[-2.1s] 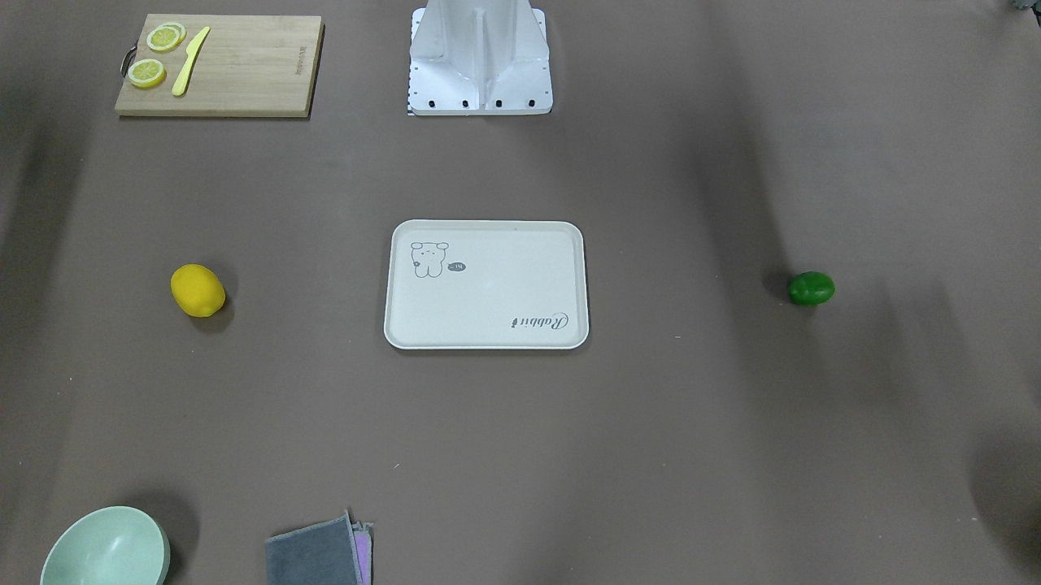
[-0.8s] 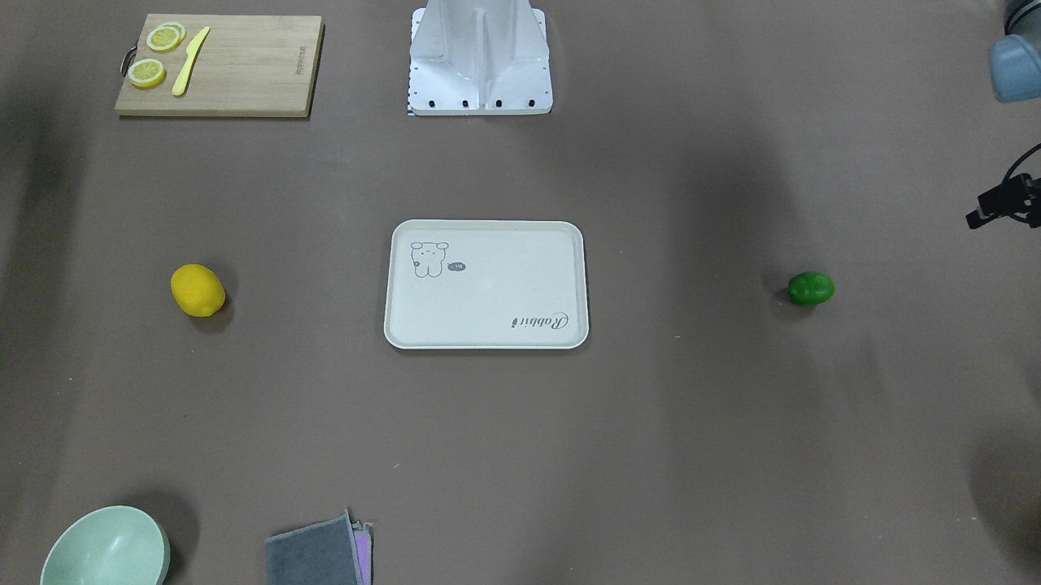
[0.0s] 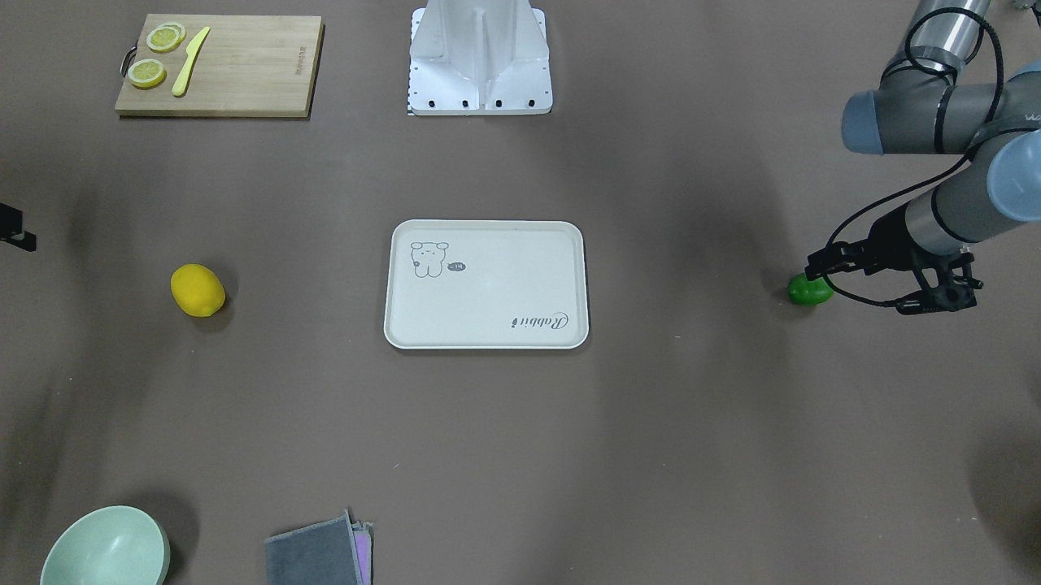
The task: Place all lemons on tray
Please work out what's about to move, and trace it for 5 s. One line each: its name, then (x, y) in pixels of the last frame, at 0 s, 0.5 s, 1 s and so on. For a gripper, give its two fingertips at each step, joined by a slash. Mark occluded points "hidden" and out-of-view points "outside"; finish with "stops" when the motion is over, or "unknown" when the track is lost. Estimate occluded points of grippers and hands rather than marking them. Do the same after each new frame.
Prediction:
yellow lemon: (197, 291) (197, 291) (197, 291) (197, 291) (199, 291) (200, 293) (204, 296) (209, 299) (266, 312) (319, 312) (361, 296)
robot's left gripper: (861, 270)/(809, 275) (859, 291)/(809, 294) (842, 285)/(796, 292) (816, 278)/(775, 284) (794, 279)/(785, 281) (804, 279)/(803, 279) (845, 273)/(809, 278) (890, 265)/(846, 271) (933, 236)/(877, 244) (912, 275)/(855, 283) (871, 302)/(818, 313)
robot's right gripper: (20, 245)/outside (135, 263)/(71, 288) (191, 274)/(134, 303) (205, 284)/(150, 314) (224, 285)/(172, 316) (228, 284)/(177, 316) (220, 288)/(183, 311) (226, 293)/(190, 317) (279, 309)/(242, 338) (364, 303)/(323, 324) (416, 282)/(375, 292)

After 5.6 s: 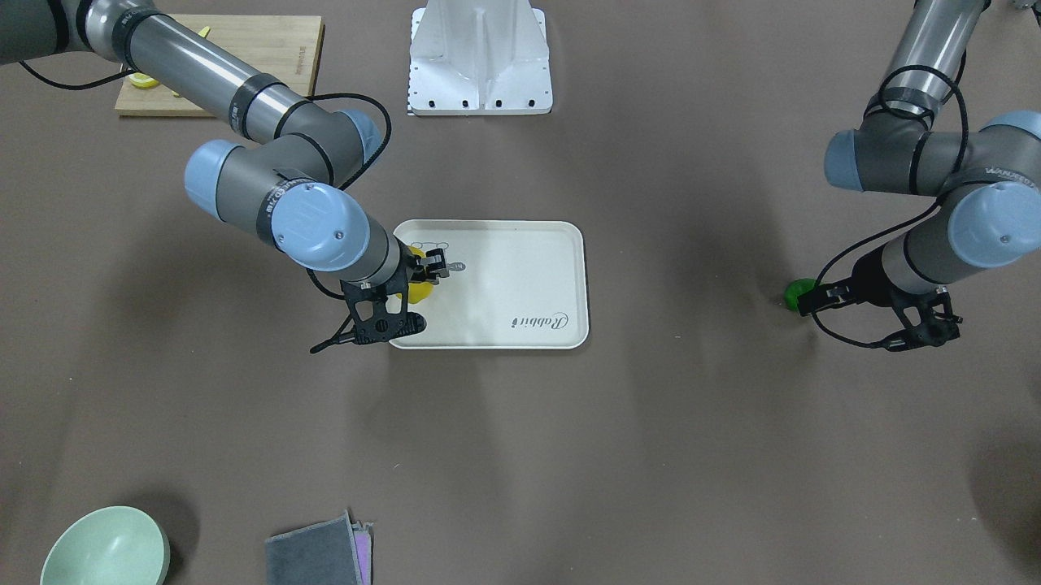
yellow lemon: (413, 276) (417, 288) (420, 296) stops
green lime: (807, 294) (809, 294) (808, 289) (803, 274) (787, 264) (758, 263) (728, 262) (587, 262) (547, 263) (522, 264) (498, 265)
robot's left gripper: (850, 298)/(800, 309) (834, 293)/(788, 304) (822, 294)/(788, 303) (812, 278)/(778, 286) (816, 254)/(780, 261) (792, 251)/(751, 259) (708, 263)/(664, 275) (602, 259)/(560, 274) (534, 253)/(494, 269) (515, 253)/(477, 268) (525, 246)/(473, 267)
robot's right gripper: (437, 284)/(397, 293) (440, 288)/(399, 298) (445, 290)/(389, 305) (417, 310)/(358, 325) (320, 306)/(261, 333) (234, 280)/(173, 306) (125, 288)/(57, 306) (10, 290)/outside outside outside outside

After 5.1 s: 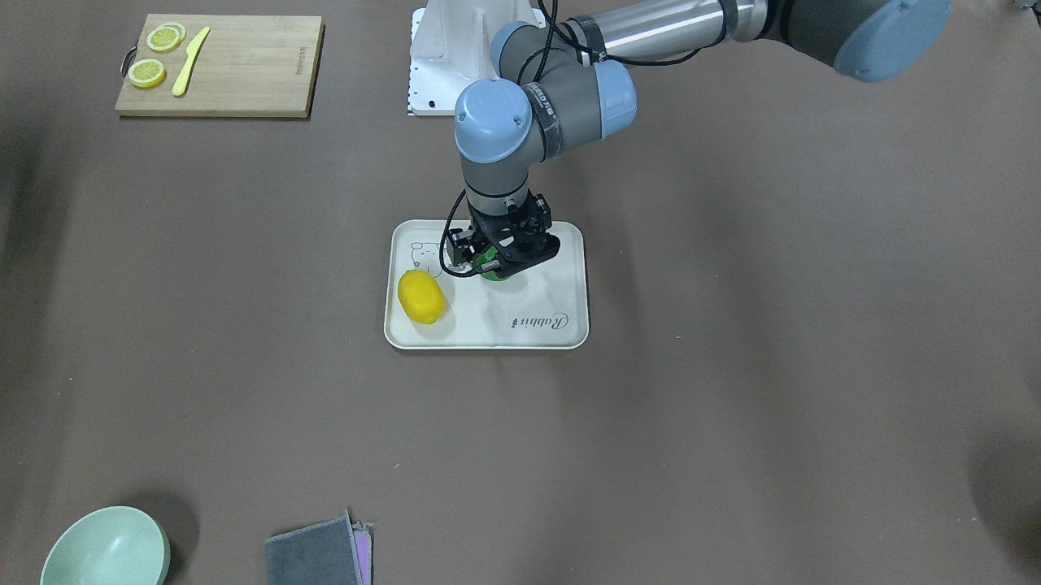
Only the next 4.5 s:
robot's left gripper: (526, 246)/(474, 267) (619, 246)/(564, 263) (808, 269)/(746, 280) (921, 260)/(861, 268) (1021, 212)/(964, 221) outside outside outside outside outside

